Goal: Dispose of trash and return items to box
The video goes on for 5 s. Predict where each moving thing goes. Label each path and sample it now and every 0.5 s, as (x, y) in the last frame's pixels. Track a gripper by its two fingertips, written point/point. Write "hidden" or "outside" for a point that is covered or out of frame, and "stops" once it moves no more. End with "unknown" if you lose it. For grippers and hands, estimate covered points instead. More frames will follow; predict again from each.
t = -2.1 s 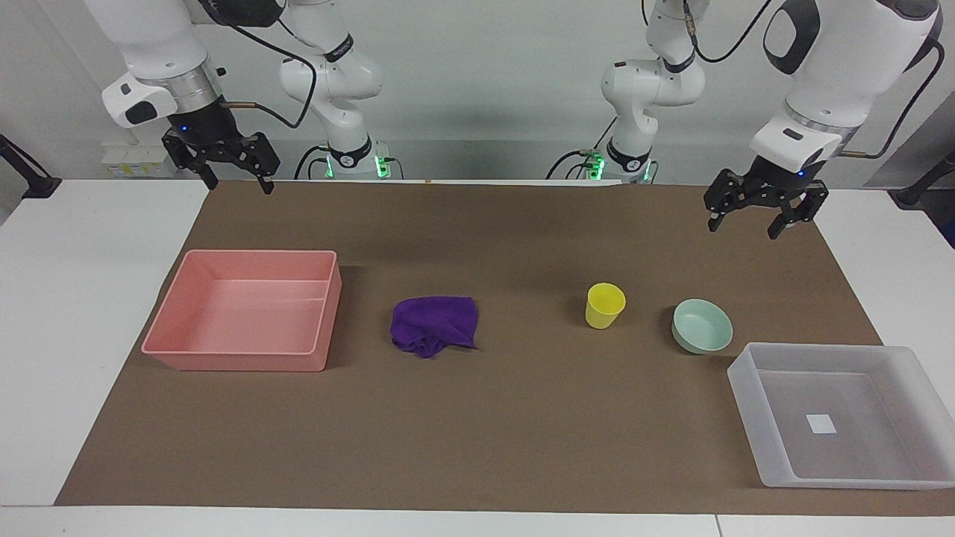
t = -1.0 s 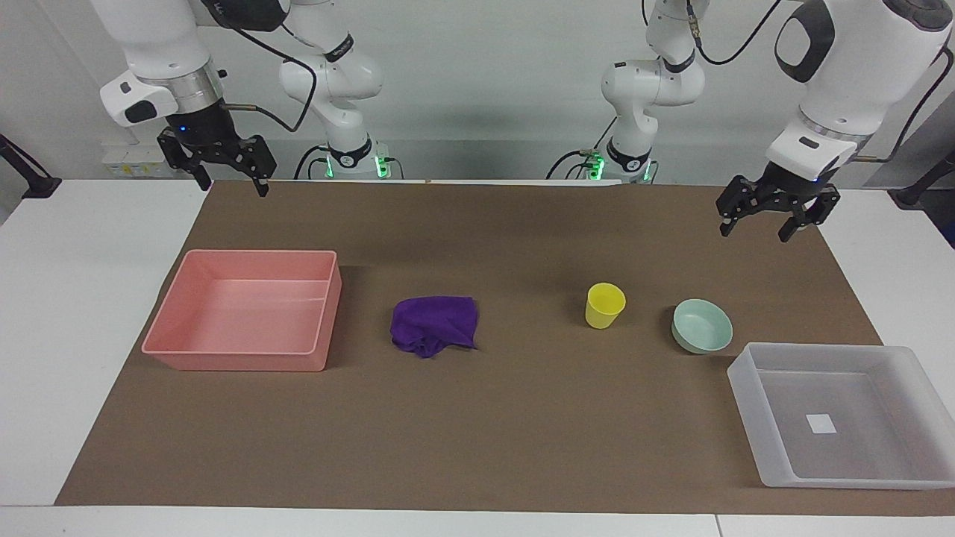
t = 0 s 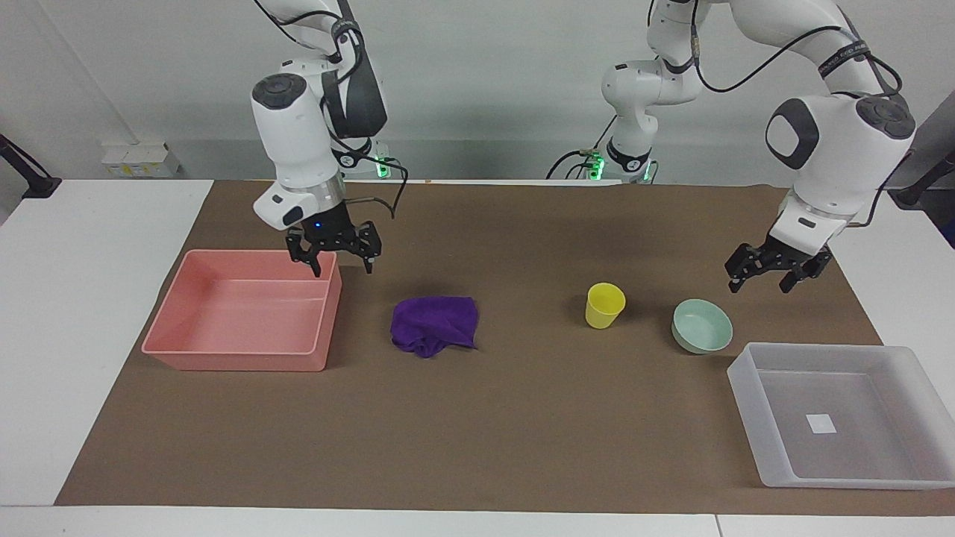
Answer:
purple cloth: (434, 324) (434, 324) (434, 324) (436, 324) (437, 324) (401, 298) (346, 290) (238, 281) (264, 300) (275, 309) (272, 310)
pale green bowl: (701, 325) (701, 325) (701, 325) (701, 325) (701, 325) (755, 318) (790, 343) (842, 398) (826, 413) (802, 419) (793, 422)
robot's left gripper: (735, 300)/(780, 298) (727, 310)/(767, 303) (713, 329)/(748, 321) (713, 330)/(726, 327) (727, 326)/(728, 326) (779, 320)/(780, 320) (844, 360)/(845, 359) (864, 397)/(865, 396) (847, 412)/(848, 412) (819, 419)/(829, 416) (804, 403)/(847, 398)
robot's right gripper: (345, 294)/(390, 290) (388, 315)/(429, 307) (393, 324)/(432, 313) (406, 328)/(424, 323) (415, 315)/(418, 315) (384, 282)/(387, 282) (287, 256)/(291, 256) (220, 258)/(224, 258) (247, 292)/(250, 292) (250, 301)/(264, 302) (230, 273)/(275, 278)

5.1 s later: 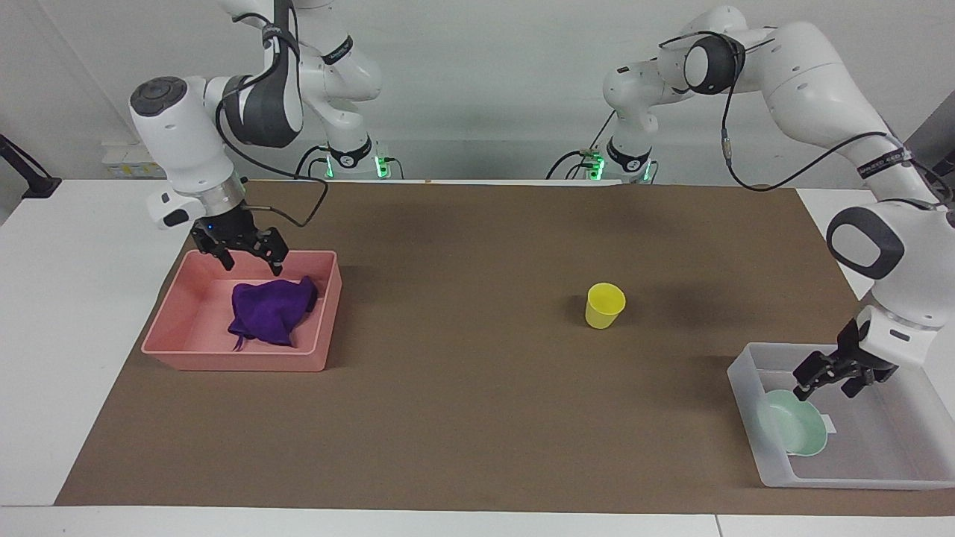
yellow cup: (604, 304) (604, 304) (604, 304) (604, 304) (604, 304) (651, 314) (762, 345) (790, 375) (800, 401) (797, 406) (794, 407)
robot's left gripper: (805, 397)/(849, 393) (721, 341)/(769, 345) (622, 316)/(666, 322) (610, 304)/(651, 310) (616, 311)/(626, 312) (679, 317)/(680, 317) (789, 341)/(790, 341) (828, 385)/(829, 385) (821, 399)/(822, 399) (809, 402)/(814, 401) (791, 372)/(835, 371)
robot's right gripper: (231, 267)/(276, 272) (206, 215)/(254, 222) (171, 178)/(221, 186) (181, 183)/(232, 190) (186, 176)/(240, 182) (196, 179)/(249, 185) stops

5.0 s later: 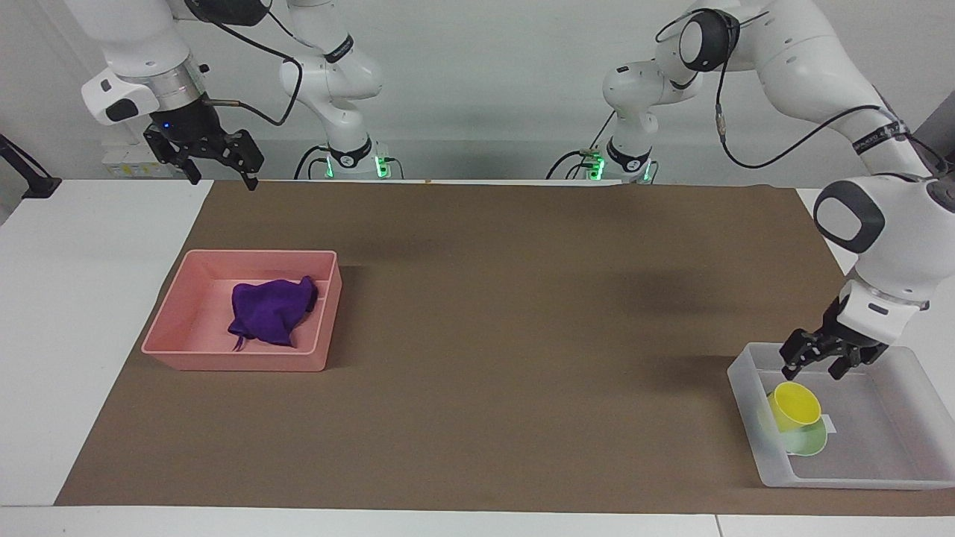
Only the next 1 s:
robot's left gripper: (793, 375)/(835, 374) (743, 264)/(797, 269) (737, 211)/(792, 217)

